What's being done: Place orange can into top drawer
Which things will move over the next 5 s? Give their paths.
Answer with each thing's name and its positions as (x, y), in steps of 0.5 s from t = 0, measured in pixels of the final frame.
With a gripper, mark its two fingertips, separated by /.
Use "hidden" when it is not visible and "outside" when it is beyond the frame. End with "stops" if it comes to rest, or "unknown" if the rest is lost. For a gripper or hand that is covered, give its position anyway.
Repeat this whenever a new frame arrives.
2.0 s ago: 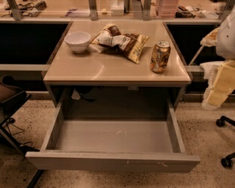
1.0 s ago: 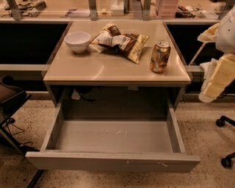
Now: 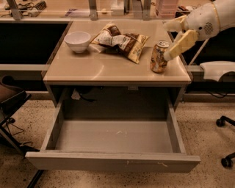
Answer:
orange can: (160, 57) (160, 57) (160, 57) (160, 57) (160, 57) (160, 57) (159, 57) (158, 58) (157, 59) (162, 61) (174, 52)
robot gripper with yellow fingers: (166, 57)/(164, 26) (157, 50)/(157, 29) (158, 48)/(159, 31) (165, 51)/(168, 37) (167, 52)/(172, 38) (157, 57)/(162, 42) (152, 60)/(157, 45) (149, 58)/(152, 47) (148, 55)/(150, 48) (152, 57)/(154, 49) (163, 46)/(167, 36)

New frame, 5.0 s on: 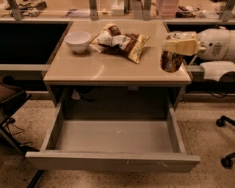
orange can: (174, 52) (185, 59) (185, 65) (176, 77) (154, 97) (138, 106) (140, 105) (140, 107) (142, 107) (139, 109) (131, 114)
robot gripper with yellow fingers: (163, 46)/(167, 36) (172, 49)/(177, 40) (173, 55)/(178, 45) (164, 69)/(171, 59) (141, 92)/(150, 80) (126, 105)/(135, 92) (128, 105)/(138, 93) (128, 111)/(139, 97) (131, 112)/(141, 97) (128, 114)/(137, 99) (121, 120)/(129, 105)

